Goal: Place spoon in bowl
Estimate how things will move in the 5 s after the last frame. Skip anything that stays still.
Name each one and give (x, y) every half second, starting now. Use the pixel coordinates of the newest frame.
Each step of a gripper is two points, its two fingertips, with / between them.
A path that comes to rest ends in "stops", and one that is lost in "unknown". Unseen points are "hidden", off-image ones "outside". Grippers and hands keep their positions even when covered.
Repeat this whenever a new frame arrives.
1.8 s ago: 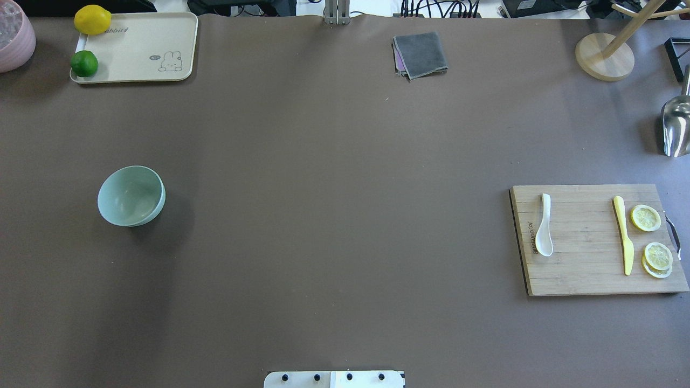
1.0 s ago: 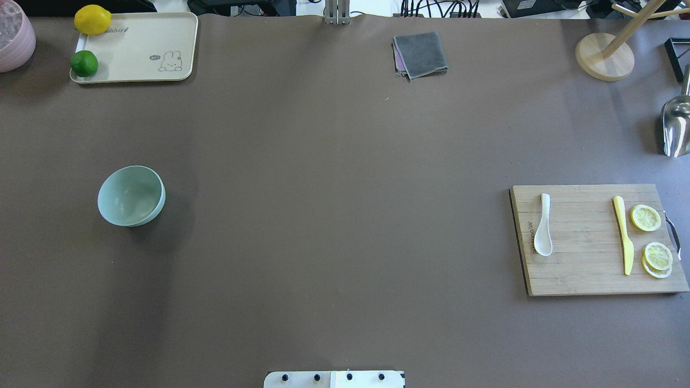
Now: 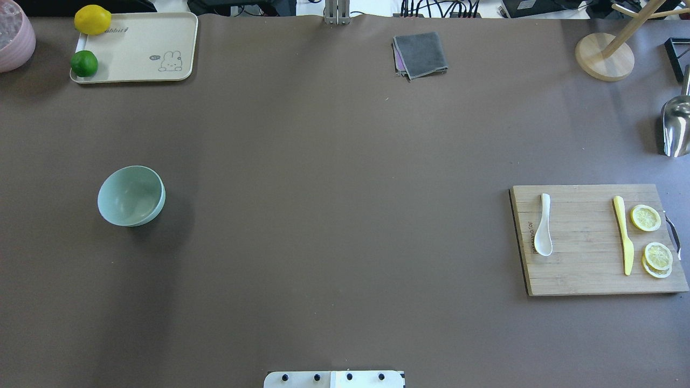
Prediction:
mint green bowl: (132, 196) (132, 196) (132, 196) (132, 196) (132, 196) (132, 196) (132, 196) (132, 196) (154, 195) (247, 188) (310, 192)
robot's left gripper: outside outside outside outside outside (22, 161)/(64, 155) (79, 188)/(118, 187) (99, 202)/(128, 202) (130, 202)/(132, 202) (217, 181)/(219, 181) (298, 206)/(300, 205)
robot's right gripper: outside outside outside outside outside outside outside outside outside outside (648, 164)/(688, 162)

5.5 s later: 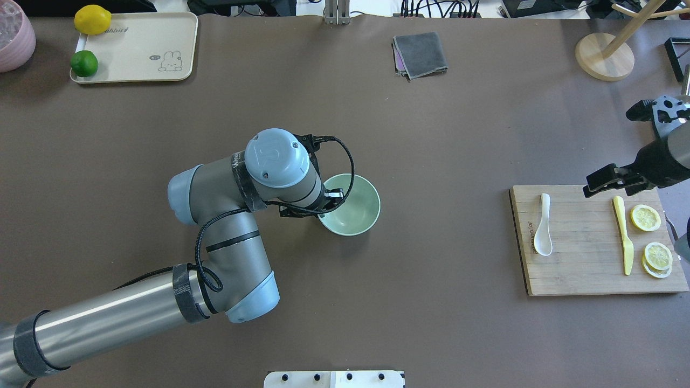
white soup spoon: (544, 227) (544, 227) (544, 227) (544, 227) (544, 227) (524, 218) (448, 198) (381, 185) (355, 187) (348, 195) (343, 199)
robot's left gripper: (319, 213)/(322, 212) (318, 214)/(321, 214) (303, 214)/(323, 210) (278, 211)/(319, 202) (266, 209)/(307, 199) (249, 194)/(291, 184) (153, 169)/(199, 165) (72, 157)/(117, 159) (64, 155)/(109, 157) (53, 147)/(98, 149) outside/(23, 132)
robot's right gripper: (585, 193)/(625, 191) (551, 202)/(588, 202) (537, 205)/(571, 206) (531, 210)/(562, 212) (532, 217)/(551, 218) (525, 213)/(532, 213) (446, 182)/(452, 183) (369, 167)/(376, 169) (352, 168)/(359, 171) (354, 156)/(382, 166) (480, 131)/(520, 139)

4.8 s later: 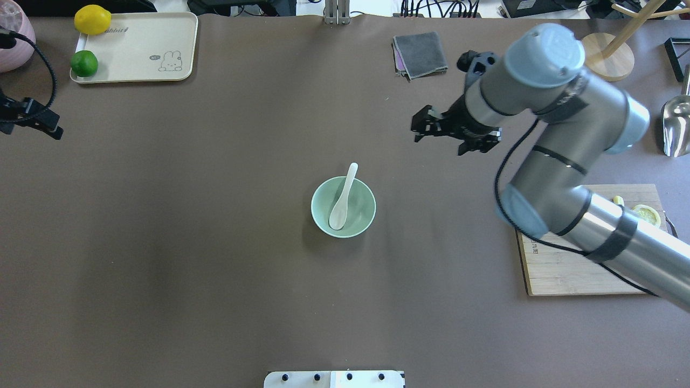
robot's left gripper: (12, 130)/(58, 135) outside outside outside outside outside stops
robot's right gripper: (419, 139)/(458, 151) (590, 127)/(629, 129) outside outside outside outside outside outside outside outside outside

